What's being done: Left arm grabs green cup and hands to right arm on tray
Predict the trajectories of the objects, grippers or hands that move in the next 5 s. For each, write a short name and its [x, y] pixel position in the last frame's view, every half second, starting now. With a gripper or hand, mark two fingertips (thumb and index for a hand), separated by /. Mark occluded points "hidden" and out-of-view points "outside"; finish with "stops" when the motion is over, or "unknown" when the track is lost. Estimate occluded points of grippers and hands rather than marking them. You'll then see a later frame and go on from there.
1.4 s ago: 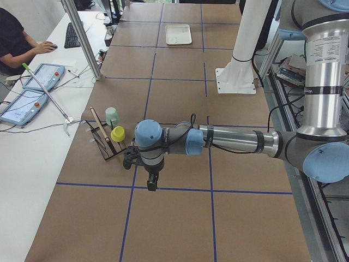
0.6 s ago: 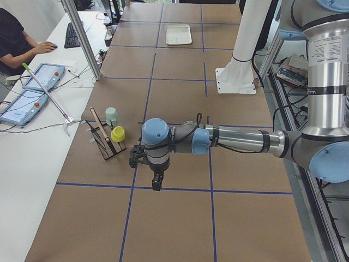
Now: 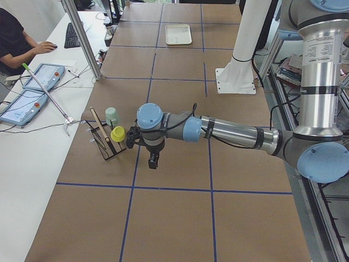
pale green cup: [112, 116] [112, 116] [112, 116] [112, 116] [112, 116] [112, 116] [112, 116] [112, 116] [111, 113] [110, 111] [124, 98]
person's hand: [52, 44]/[57, 46] [48, 42]/[52, 44] [43, 40]/[47, 42] [41, 40]/[45, 42] [40, 41]/[44, 43] [40, 42]/[43, 44] [41, 41]/[44, 43] [41, 40]/[45, 42] outside outside outside
robot's left gripper: [156, 166]/[160, 148] [138, 127]/[139, 112] [123, 109]/[123, 97] [113, 107]/[113, 97] [108, 113]/[108, 103] [111, 116]/[111, 106] [114, 118]/[114, 108] [113, 119]/[113, 109] [112, 118]/[112, 109] [109, 113]/[110, 105] [120, 94]/[120, 87]

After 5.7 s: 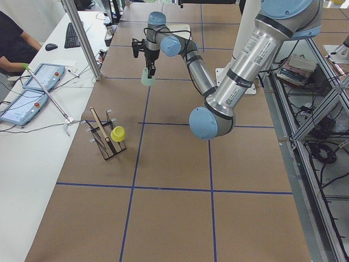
pale green cup: [148, 77] [160, 58] [170, 45] [179, 33] [185, 31] [190, 30] [195, 29] stops
robot's left gripper: [149, 78]/[148, 70] [164, 60]/[160, 51] [175, 48]/[171, 39] [182, 39]/[178, 30] [189, 39]/[185, 31] [194, 38]/[190, 30] [197, 37]/[193, 29] [197, 37]/[192, 29] stops
robot's right gripper: [182, 9]/[180, 6] [178, 15]/[177, 14] [178, 22]/[177, 23] [183, 21]/[182, 27] [193, 14]/[192, 27] [192, 9]/[192, 24] [193, 10]/[193, 25] [195, 13]/[194, 27] [196, 20]/[195, 25] [195, 24]/[195, 24] [195, 24]/[195, 25]

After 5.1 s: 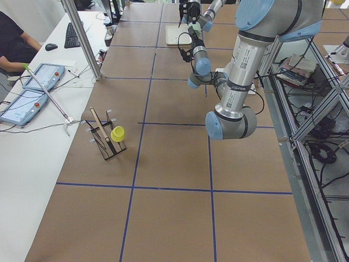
pale green cup: [195, 28] [186, 28] [177, 27] [175, 24] [173, 22] [173, 23] [175, 26] [176, 29] stops
robot's left gripper: [197, 38]/[191, 27] [195, 39]/[189, 28] [187, 45]/[181, 34] [176, 55]/[169, 44] [169, 67]/[163, 55] [166, 70]/[161, 57] [166, 70]/[161, 57] [166, 69]/[161, 57] [167, 69]/[161, 56] [165, 68]/[160, 55] [162, 83]/[160, 71]
robot's right gripper: [195, 24]/[195, 25] [192, 24]/[192, 25] [177, 22]/[177, 22] [169, 20]/[169, 21] [171, 21]/[171, 20] [175, 24]/[175, 23] [176, 28]/[176, 28] [177, 30]/[177, 29] [177, 31]/[177, 28] [176, 21]/[174, 15] [174, 8]/[173, 3]

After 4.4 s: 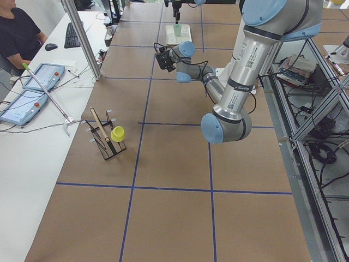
robot's left gripper: [165, 68]/[160, 55] [163, 79]/[160, 67] [150, 103]/[155, 93] [155, 135]/[162, 121] [174, 171]/[179, 153] [175, 182]/[179, 163] [174, 182]/[177, 162] [174, 184]/[177, 164] [174, 191]/[177, 171] [170, 191]/[174, 171] [170, 191]/[173, 171]
robot's right gripper: [177, 24]/[175, 18] [174, 9]/[173, 4] outside outside outside outside outside stops

